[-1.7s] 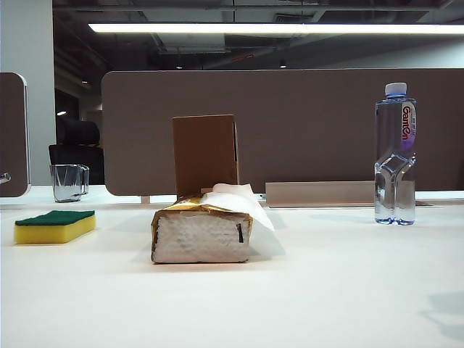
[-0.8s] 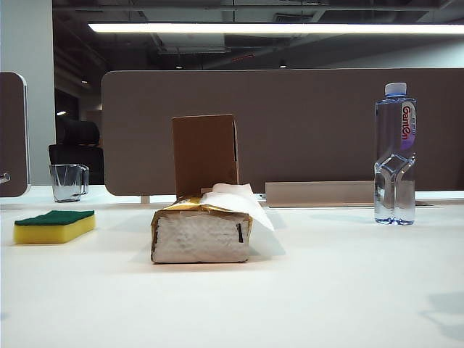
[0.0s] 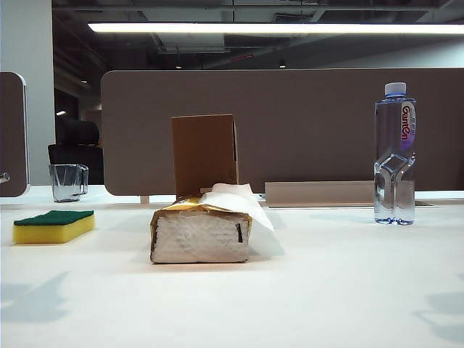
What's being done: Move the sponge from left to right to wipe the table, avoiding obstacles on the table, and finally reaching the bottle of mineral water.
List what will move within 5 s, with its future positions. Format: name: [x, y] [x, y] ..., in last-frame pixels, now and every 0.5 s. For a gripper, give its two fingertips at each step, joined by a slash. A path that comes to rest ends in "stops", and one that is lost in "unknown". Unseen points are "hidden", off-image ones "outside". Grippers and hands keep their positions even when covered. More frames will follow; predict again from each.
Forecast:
robot's left gripper: outside outside/[40, 60] [22, 133]/[75, 114] [13, 187]/[65, 166] [23, 211]/[73, 192] [27, 227]/[76, 208] [31, 231]/[80, 214] [42, 234]/[81, 220] [54, 232]/[68, 227] [58, 231]/[61, 231] [54, 237]/[56, 237]

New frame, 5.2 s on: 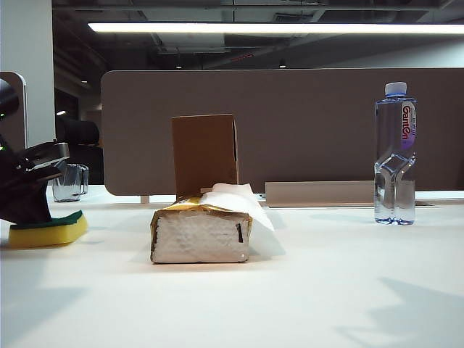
yellow and green sponge: [49, 230] [56, 232] [59, 236] [57, 240] [50, 246] [37, 253] [24, 260] [32, 265] [27, 277] [16, 290] [49, 291]
robot's left gripper: [52, 240]/[54, 239] [67, 242]/[70, 242] [71, 243]/[73, 242] [65, 247]/[67, 247] [58, 253]/[61, 252] [38, 252]/[40, 251] [28, 266]/[31, 265] [44, 274]/[47, 273] [50, 287]/[53, 286] [27, 292]/[30, 290] [57, 288]/[61, 287]

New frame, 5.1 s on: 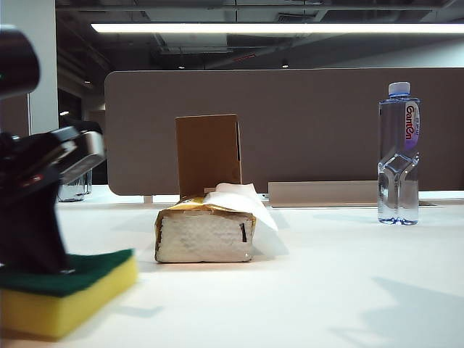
yellow and green sponge: [58, 291] [99, 288] [137, 288] [178, 288] [218, 288] stops
robot's left gripper: [72, 286]/[75, 285] [114, 292]/[118, 290] [151, 290]/[155, 288] [209, 284]/[213, 281] [205, 292]/[231, 277] [202, 294]/[229, 278] [191, 287]/[223, 267] [188, 240]/[231, 207] [136, 85]/[178, 44] [76, 24]/outside outside
robot's right gripper: outside outside outside outside outside outside outside outside outside outside outside/[455, 31]

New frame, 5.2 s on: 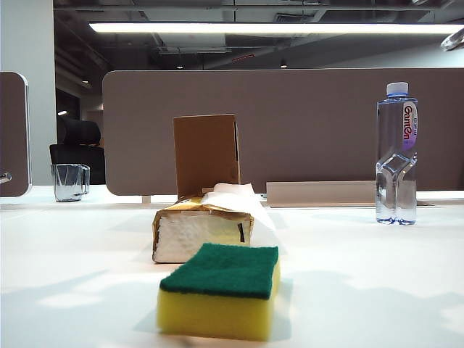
yellow and green sponge: [220, 290] [220, 290] [220, 290] [220, 290] [220, 290] [220, 290] [209, 291] [188, 295] [193, 293] [199, 289] [227, 288]
robot's right gripper: [414, 2]/[441, 47] [370, 40]/[400, 84] [304, 101]/[352, 152] [249, 190]/[319, 242] [219, 217]/[290, 266] [205, 253]/[278, 298] [202, 264]/[260, 299] [180, 269]/[234, 302] [205, 288]/[229, 302] [220, 298]/[222, 300] [234, 300]/[236, 301]

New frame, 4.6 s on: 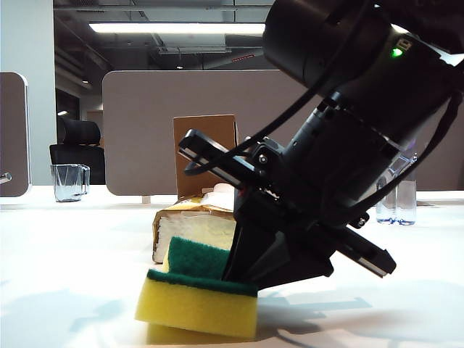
yellow and green sponge: [199, 289] [239, 288] [275, 285] [310, 282] [345, 278] [400, 277] [442, 276] [463, 274] [463, 272] hidden hidden
robot's right gripper: [220, 298]/[223, 300] [252, 299]/[254, 300] [284, 297]/[286, 297] [324, 291]/[326, 292] [354, 288]/[356, 289] [379, 291]/[381, 291] outside outside outside outside outside

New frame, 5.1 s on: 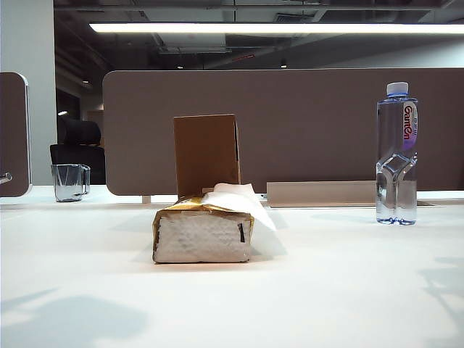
yellow and green sponge: hidden [463, 246] [463, 241] [461, 236] [454, 232] [446, 227] [437, 224] [423, 225] stops
robot's right gripper: outside outside outside outside [451, 244]/[452, 244] [441, 235]/[443, 235] [443, 228]/[444, 228] [424, 225]/[451, 233] [416, 205]/[446, 214] [419, 153]/[449, 161] [442, 71]/outside

